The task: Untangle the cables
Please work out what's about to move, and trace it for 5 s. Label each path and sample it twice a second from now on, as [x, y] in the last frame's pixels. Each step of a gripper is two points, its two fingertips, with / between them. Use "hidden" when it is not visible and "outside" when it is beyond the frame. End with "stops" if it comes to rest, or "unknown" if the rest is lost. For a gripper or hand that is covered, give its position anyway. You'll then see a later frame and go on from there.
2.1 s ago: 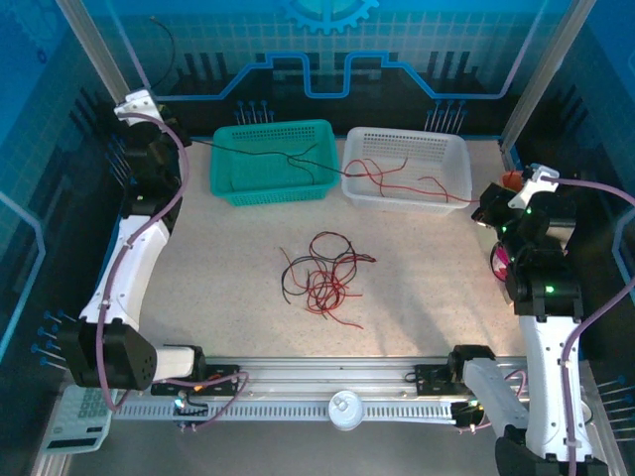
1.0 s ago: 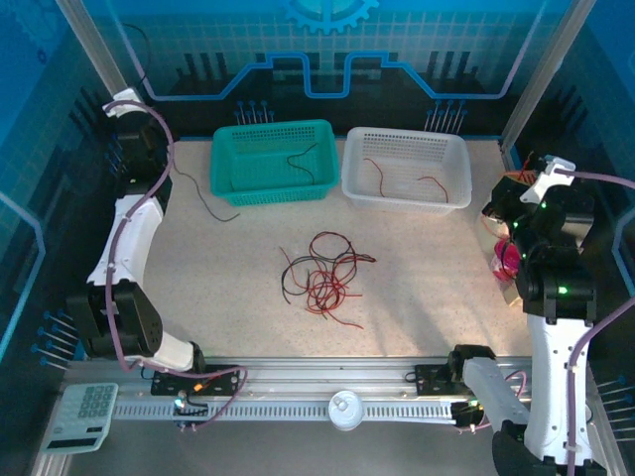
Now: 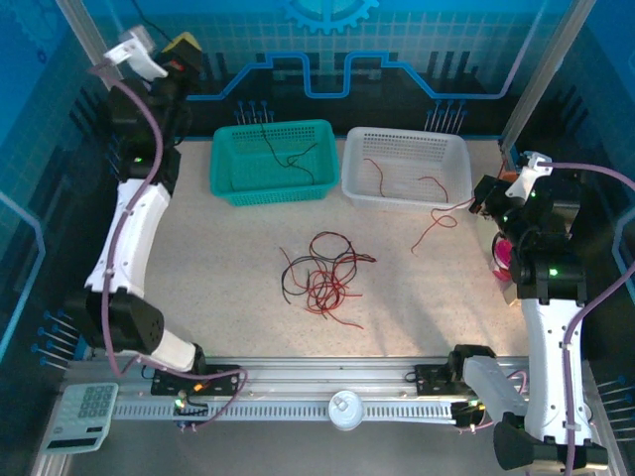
black cable: [233, 94] [262, 130] [280, 162] [285, 176] stops
red cable: [456, 209] [455, 211] [454, 212] [452, 209] [437, 193] [412, 172] [402, 163] [403, 161] [401, 165] [399, 170] [400, 171]
robot's left gripper: [187, 35]/[188, 35] [249, 91]/[250, 90] [265, 146]/[266, 147] [251, 158]/[266, 168] [243, 128]/[269, 138] [240, 119]/[276, 124] [257, 141]/[291, 146] [274, 156]/[307, 161] [278, 158]/[311, 164] stops
robot's right gripper: [484, 178]/[485, 178] [481, 178]/[482, 178] [478, 178]/[479, 178] [478, 170]/[479, 171] [477, 159]/[478, 160] [438, 128]/[439, 128] [414, 100]/[415, 100] [412, 69]/[414, 69] [386, 95]/[387, 95] [401, 145]/[402, 145] [405, 173]/[419, 177]

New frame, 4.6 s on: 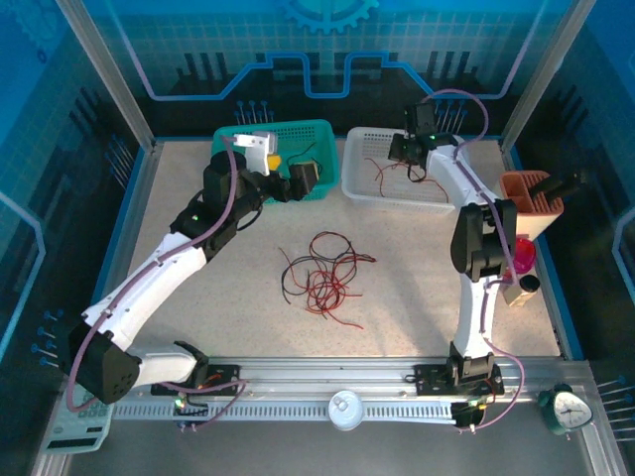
black cable: [334, 265] [334, 265] [334, 265] [334, 265] [334, 265] [334, 265] [334, 265] [334, 260] [334, 254] [334, 236] [337, 213]
red cable: [343, 275] [343, 275] [343, 275] [343, 275] [343, 275] [343, 275] [343, 275] [347, 265] [352, 254] [350, 227] [348, 202]
red cable: [323, 288] [323, 288] [323, 288] [323, 288] [323, 288] [323, 288] [323, 288] [324, 287] [324, 287] [327, 281] [331, 275]
robot's left gripper: [281, 159]/[313, 165] [280, 160]/[313, 165] [277, 162]/[311, 168] [265, 195]/[298, 198] [267, 202]/[299, 201] [271, 204]/[302, 203] [271, 205]/[302, 203] [271, 205]/[302, 204] [272, 205]/[303, 204] [273, 205]/[303, 203] [275, 200]/[304, 195]
robot's right gripper: [400, 152]/[401, 152] [404, 172]/[423, 178] [406, 148]/[431, 157] [361, 224]/[385, 224] [373, 260]/[396, 267] [361, 257]/[381, 268] [356, 258]/[372, 270] [359, 253]/[367, 259] [366, 248]/[367, 249] [357, 209]/[358, 209] [355, 189]/[355, 189]

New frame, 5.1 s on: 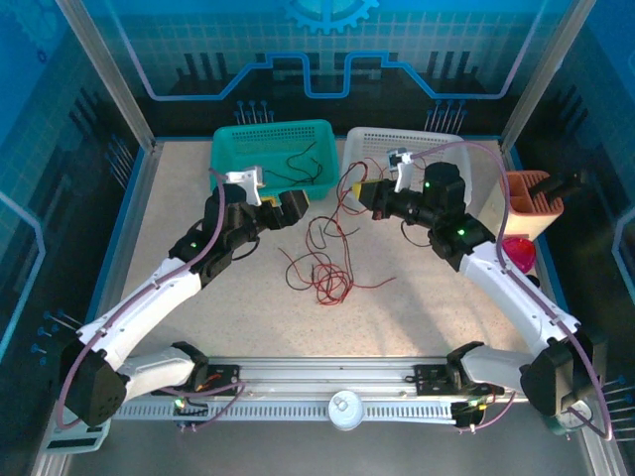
black cable: [337, 208] [339, 188] [350, 168] [353, 194] [353, 160] [345, 144] [340, 141] [338, 146] [331, 153] [316, 139] [316, 145]
red cable: [347, 197] [350, 178] [359, 158] [358, 194] [359, 158] [359, 137] [355, 130] [353, 139] [353, 152] [344, 163] [336, 171]
black cable: [331, 245] [343, 244] [347, 229] [362, 242] stops
red cable: [331, 274] [329, 271] [326, 259] [335, 268] stops
robot's left gripper: [275, 200]/[304, 195] [277, 198]/[305, 194] [277, 197]/[306, 193] [277, 195]/[305, 190] [283, 192]/[306, 184] [300, 190]/[302, 170] [315, 185]/[310, 160] [316, 170]/[313, 153] [304, 155]/[304, 155] [305, 126]/[305, 126] [310, 128]/[310, 128]
robot's right gripper: [355, 187]/[356, 187] [358, 169]/[358, 169] [374, 148]/[374, 148] [362, 192]/[362, 193] [370, 151]/[371, 151] [372, 128]/[372, 128] [370, 123]/[370, 123] [367, 137]/[367, 137] [370, 153]/[370, 153] [355, 184]/[360, 184] [361, 198]/[373, 197]

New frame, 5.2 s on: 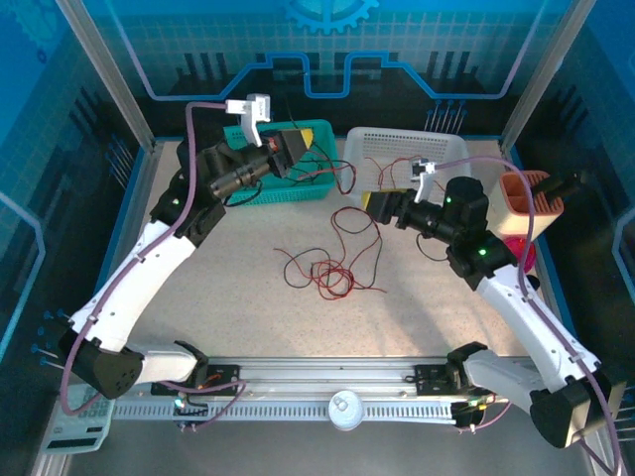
black cable: [316, 147] [320, 157] [320, 159] [322, 158] [323, 158] [323, 158] [323, 161] [322, 160] [322, 159] [317, 156] [329, 168]
red cable: [333, 175] [333, 190] [335, 193] [336, 189] [337, 185] [338, 183] [335, 191] [335, 188] [337, 180] [323, 199] [341, 214]
robot's left gripper: [309, 133]/[310, 133] [313, 146]/[314, 146] [317, 146]/[318, 147] [317, 142]/[317, 142] [317, 142]/[317, 143] [316, 142]/[317, 142] [314, 140]/[314, 140] [313, 140]/[313, 140] [312, 138]/[312, 138] [313, 140]/[314, 140] [323, 152]/[323, 152]
robot's right gripper: [364, 195]/[379, 194] [353, 171]/[370, 164] [339, 186]/[354, 181] [338, 199]/[350, 197] [355, 188]/[369, 193] [355, 199]/[370, 206] [371, 188]/[385, 192] [348, 188]/[365, 188] [367, 176]/[381, 184] [379, 180]/[393, 187] [367, 173]/[377, 176]

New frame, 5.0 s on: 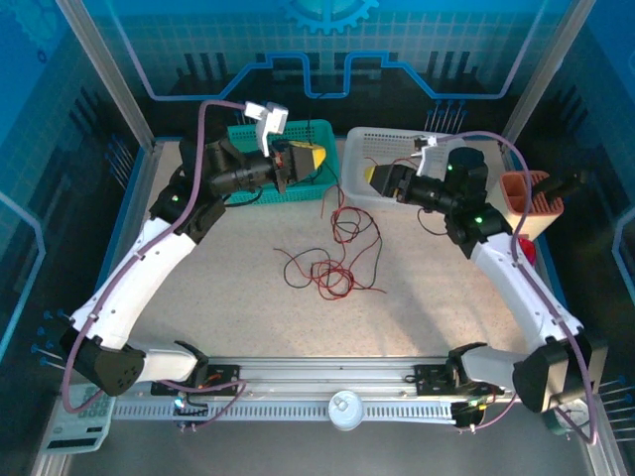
black cable: [329, 168] [336, 174] [339, 177] [342, 171] [343, 162] [345, 159] [347, 158] [347, 156] [335, 154] [319, 149] [298, 146]
red cable: [341, 214] [344, 213] [347, 218] [351, 215] [355, 210] [358, 208] [361, 209] [366, 206] [370, 190] [369, 188] [390, 196]
robot's left gripper: [323, 152]/[323, 152] [329, 157]/[329, 158] [334, 163]/[334, 163] [337, 158]/[337, 158] [336, 142]/[336, 142] [336, 136]/[336, 136] [343, 140]/[343, 140] [344, 141]/[344, 142] [327, 140]/[327, 140] [301, 135]/[301, 135] [272, 131]/[272, 131]
robot's right gripper: [366, 173]/[376, 176] [344, 176]/[351, 181] [342, 181]/[347, 188] [351, 190]/[359, 194] [353, 208]/[362, 203] [341, 208]/[347, 196] [335, 194]/[338, 181] [337, 185]/[337, 185] [372, 185]/[372, 185] [394, 188]/[394, 188] [414, 199]/[415, 199]

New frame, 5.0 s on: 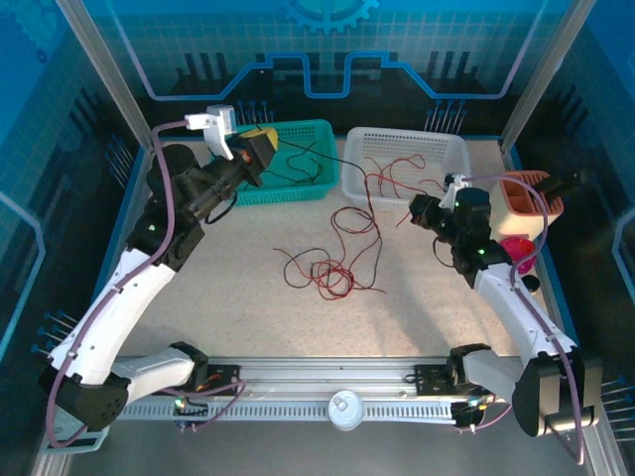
black cable: [298, 146] [263, 138] [228, 130] [212, 125] [224, 123] [236, 118] [250, 109] [272, 129] [283, 155] [291, 165] [289, 167]
red cable: [390, 196] [398, 207] [406, 218] [408, 220] [402, 210] [399, 211] [398, 219] [402, 224] [409, 224] stops
robot's left gripper: [272, 131]/[272, 131] [243, 124]/[243, 124] [209, 118]/[210, 118] [199, 116]/[199, 116] [213, 113]/[213, 113] [227, 105]/[227, 105] [235, 84]/[236, 84] [262, 95]/[263, 95] [264, 126]/[265, 126] [250, 146]/[268, 149] [226, 136]/[250, 135]
robot's right gripper: [414, 199]/[415, 199] [429, 204]/[430, 204] [445, 210]/[445, 211] [451, 212]/[452, 212] [426, 175]/[427, 175] [416, 169]/[416, 169] [392, 169]/[393, 169] [402, 172]/[402, 172] [406, 171]/[406, 171] [407, 168]/[407, 168] [401, 161]/[402, 162]

